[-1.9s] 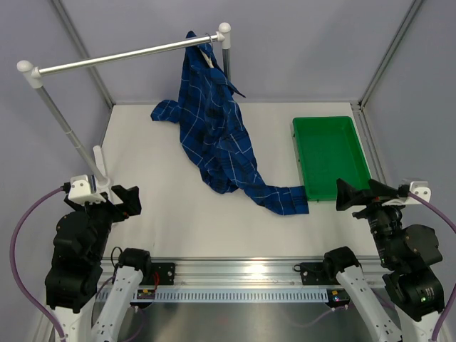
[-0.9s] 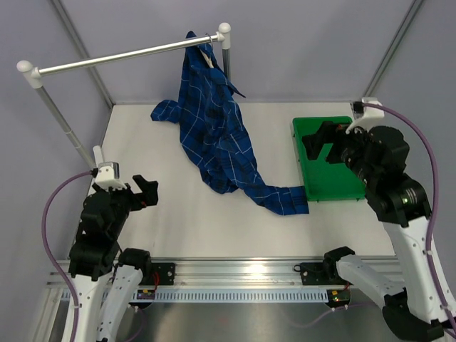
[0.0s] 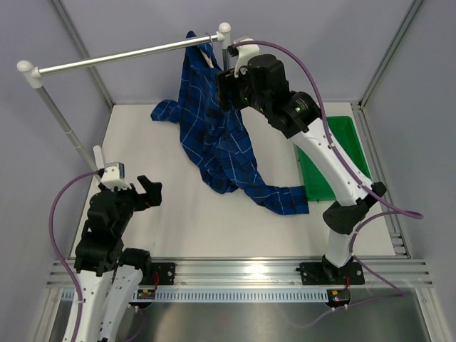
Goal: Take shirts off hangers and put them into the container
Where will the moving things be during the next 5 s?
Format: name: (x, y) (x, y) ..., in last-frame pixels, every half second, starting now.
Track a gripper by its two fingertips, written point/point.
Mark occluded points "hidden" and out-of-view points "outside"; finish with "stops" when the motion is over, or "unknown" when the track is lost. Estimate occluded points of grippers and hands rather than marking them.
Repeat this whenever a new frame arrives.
blue plaid shirt: (219, 137) (221, 135) (223, 132) (224, 135) (225, 156) (221, 176) stops
cream plastic hanger: (209, 70) (210, 66) (211, 63) (207, 69) (205, 115) (209, 177) (206, 178) (204, 177) (205, 177) (204, 176) (200, 171)
robot's left gripper: (135, 187)/(160, 183) (135, 187)/(160, 183) (135, 187)/(160, 183) (135, 187)/(160, 183) (138, 186)/(162, 183) (151, 176)/(172, 174) (181, 167)/(201, 169) (192, 160)/(210, 162) (198, 160)/(207, 161) (204, 160)/(206, 160) (207, 152)/(208, 152)
robot's right gripper: (216, 96)/(238, 87) (224, 90)/(225, 89) (227, 89)/(228, 88) (232, 89)/(233, 88) (235, 131)/(236, 130) (236, 188)/(236, 187) (227, 184)/(228, 183) (226, 185)/(227, 185) (225, 185)/(226, 184) (225, 185)/(226, 184) (221, 194)/(229, 183)

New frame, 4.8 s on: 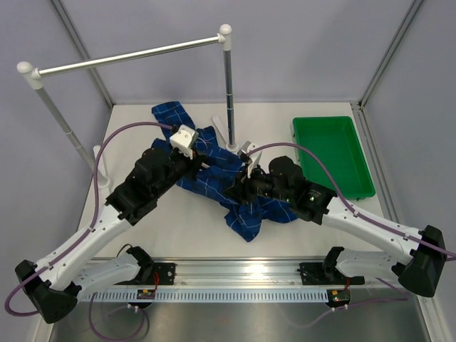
cream plastic hanger: (199, 170) (202, 174) (203, 176) (204, 177) (203, 176) (202, 174) (195, 166) (190, 163) (187, 163) stops
robot's left gripper: (205, 154)/(206, 155) (211, 158)/(211, 159) (213, 166)/(214, 167) (214, 167)/(215, 168) (214, 167)/(215, 168) (210, 163)/(210, 163) (200, 153)/(201, 153) (191, 147)/(192, 147) (185, 148)/(186, 148) stops
robot's right gripper: (222, 191)/(228, 184) (223, 198)/(234, 178) (228, 191)/(235, 171) (221, 192)/(222, 174) (216, 187)/(217, 179) (220, 179)/(220, 178) (228, 179)/(228, 179) (240, 180)/(240, 180) (241, 187)/(241, 187) (238, 206)/(243, 198) (240, 201)/(251, 181)

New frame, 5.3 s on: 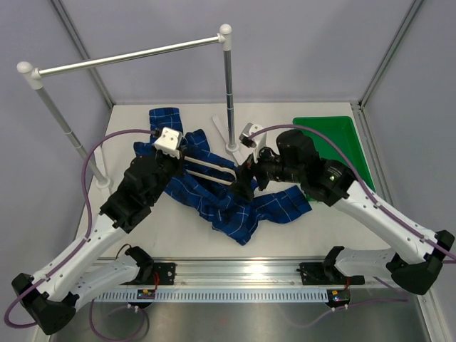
cream plastic hanger: (186, 163) (187, 165) (189, 167) (194, 166) (199, 165) (203, 163) (208, 165) (222, 174) (236, 167) (221, 118) (208, 78)
robot's left gripper: (185, 148)/(186, 148) (188, 150)/(188, 150) (186, 148)/(194, 152) (178, 145)/(201, 156) (182, 161)/(205, 168) (187, 162)/(197, 163) (184, 151)/(184, 151) (176, 147)/(176, 147) (166, 147)/(166, 147) (163, 166)/(163, 166) (167, 172)/(167, 172)
robot's right gripper: (229, 188)/(242, 166) (219, 180)/(224, 171) (220, 175)/(220, 175) (226, 176)/(226, 176) (230, 174)/(230, 174) (232, 174)/(232, 174) (238, 178)/(238, 178) (254, 193)/(254, 193) (268, 187)/(268, 187) (242, 135)/(242, 135) (225, 104)/(225, 104)

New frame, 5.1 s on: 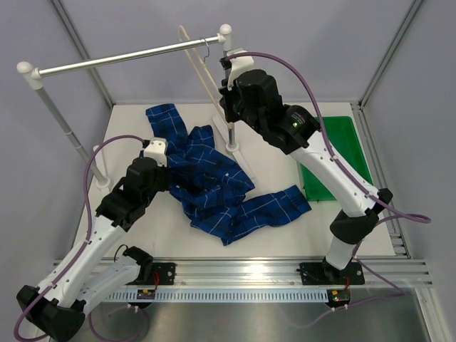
blue plaid shirt: (217, 184) (217, 184) (218, 184) (223, 186) (225, 189) (224, 189) (224, 188) (223, 188) (228, 187) (246, 180) (265, 173)
cream plastic hanger: (207, 72) (205, 73) (208, 80) (206, 75) (208, 82) stops
robot's left gripper: (167, 172)/(167, 172) (167, 172)/(167, 172) (177, 174)/(177, 174) (211, 174)/(212, 174) (216, 164)/(216, 164) (214, 161)/(214, 161) (208, 157)/(209, 157) (210, 153)/(210, 153) (208, 154)/(209, 154) (200, 160)/(214, 162) (199, 155)/(223, 159)
robot's right gripper: (223, 101)/(223, 101) (215, 101)/(217, 100) (218, 127)/(243, 115) (228, 184)/(246, 167) (214, 203)/(226, 186) (205, 204)/(217, 189) (219, 198)/(234, 182) (225, 207)/(243, 195) (227, 198)/(227, 198) (249, 177)/(249, 177) (305, 144)/(305, 144)

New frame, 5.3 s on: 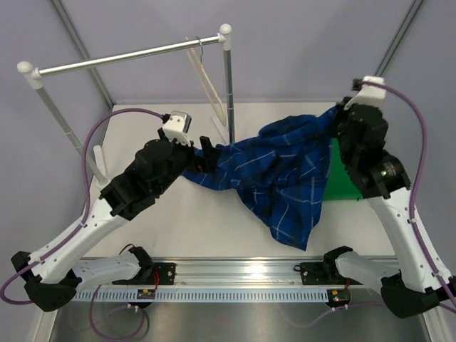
blue plaid shirt: (278, 168) (295, 172) (308, 179) (311, 180) (311, 180) (313, 180) (316, 180) (322, 180) (327, 179) stops
robot's left gripper: (193, 143)/(220, 149) (171, 149)/(199, 155) (163, 158)/(191, 163) (159, 157)/(187, 162) stops
robot's right gripper: (338, 112)/(338, 112) (390, 103)/(390, 103) (342, 150)/(345, 152) (328, 134)/(348, 147) (266, 160)/(287, 162) (259, 172)/(279, 175) (272, 171)/(273, 171) (285, 161)/(285, 161) (349, 134)/(349, 134) (341, 161)/(342, 162) (313, 134)/(332, 141)

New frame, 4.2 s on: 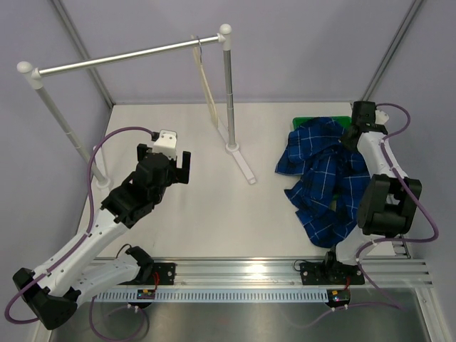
robot's right gripper: (348, 147)/(348, 147) (338, 150)/(352, 160) (289, 138)/(309, 140) (279, 145)/(298, 144) (285, 149)/(300, 147) (294, 148)/(298, 148) (319, 138)/(319, 138) (342, 154)/(342, 154) (335, 150)/(345, 154) (290, 141)/(306, 144) (275, 160)/(289, 161)

